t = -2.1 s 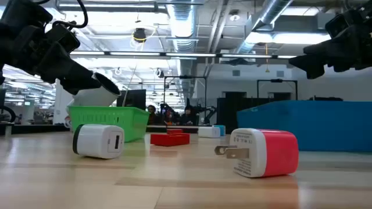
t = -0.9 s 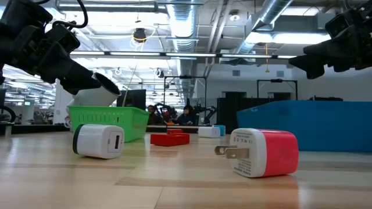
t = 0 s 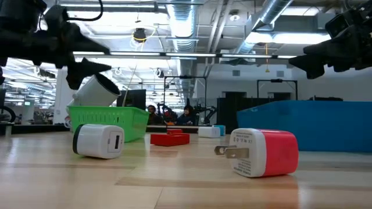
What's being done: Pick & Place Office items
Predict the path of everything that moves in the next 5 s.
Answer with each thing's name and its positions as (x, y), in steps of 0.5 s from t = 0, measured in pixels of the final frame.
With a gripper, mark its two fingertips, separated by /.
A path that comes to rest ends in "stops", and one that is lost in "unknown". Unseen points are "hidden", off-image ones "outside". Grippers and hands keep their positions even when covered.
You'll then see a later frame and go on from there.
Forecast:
robot's left gripper: (112, 67)/(111, 51) (114, 48)/(112, 27) (114, 22)/outside outside outside outside outside outside outside outside outside
robot's right gripper: (303, 53)/(289, 61) (303, 53)/(289, 61) outside/(292, 15) outside/(298, 5) outside outside outside outside outside outside outside

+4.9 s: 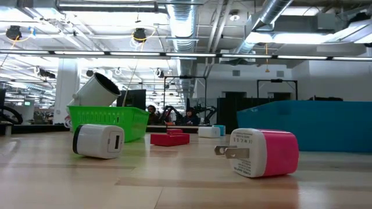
blue flat box: hidden hidden (98, 83) (128, 86) (126, 108) hidden hidden hidden hidden hidden hidden
robot's left gripper: outside outside (120, 81)/(120, 77) (143, 85)/(141, 84) (134, 114)/(130, 115) (134, 118)/(129, 119) (137, 116)/(132, 118) (140, 79)/(140, 74) (77, 42)/(68, 22) outside outside

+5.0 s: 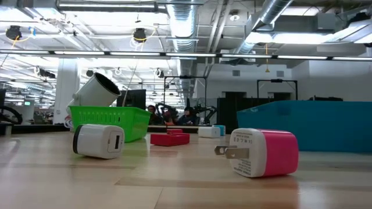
black small box: hidden hidden hidden hidden hidden (67, 47) (113, 53) (124, 82) (120, 107) hidden hidden
robot's left gripper: outside outside outside outside outside (45, 72)/(54, 61) (128, 61)/(127, 55) (125, 86)/(120, 83) (125, 116)/(118, 115) (129, 118)/(123, 118) (144, 64)/(140, 54)

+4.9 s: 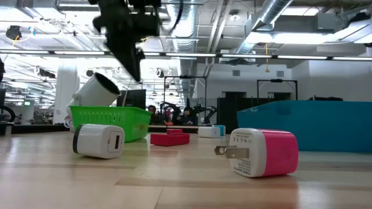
robot's left gripper: (139, 80)/(135, 74) (146, 8)/outside outside outside outside (234, 13)/outside (199, 71)/(214, 64) (179, 109)/(197, 107) (172, 117)/(198, 114) (169, 124)/(196, 122) (164, 129)/(189, 128)

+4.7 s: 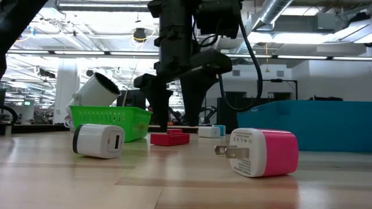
red flat box: (170, 139) (170, 139) (171, 140) (177, 140) (178, 141) (182, 139) (193, 129) (197, 108) (166, 78) (126, 77) (112, 91)
robot's left gripper: (164, 128)/(190, 128) (165, 129)/(191, 128) (167, 136)/(194, 136) (165, 143)/(193, 143) (161, 144)/(191, 143) (169, 147)/(186, 146) (174, 145)/(190, 144) (192, 112)/(207, 108) (150, 78)/(157, 76) (113, 80)/(114, 79) (103, 100)/(101, 98)

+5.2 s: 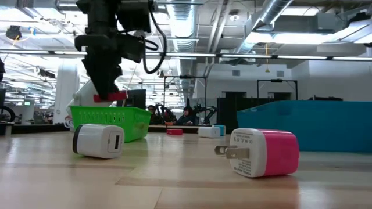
red flat box: (110, 97) (124, 95) (125, 101) (126, 105) hidden hidden hidden hidden hidden hidden hidden
robot's left gripper: (108, 103)/(104, 100) (122, 101)/(119, 98) (124, 111)/(121, 109) (122, 110)/(117, 107) (124, 110)/(119, 107) (151, 87)/(152, 83) (172, 86)/(172, 83) (169, 99)/(178, 96) (180, 106)/(192, 101) (167, 124)/(191, 118) (169, 131)/(192, 126)

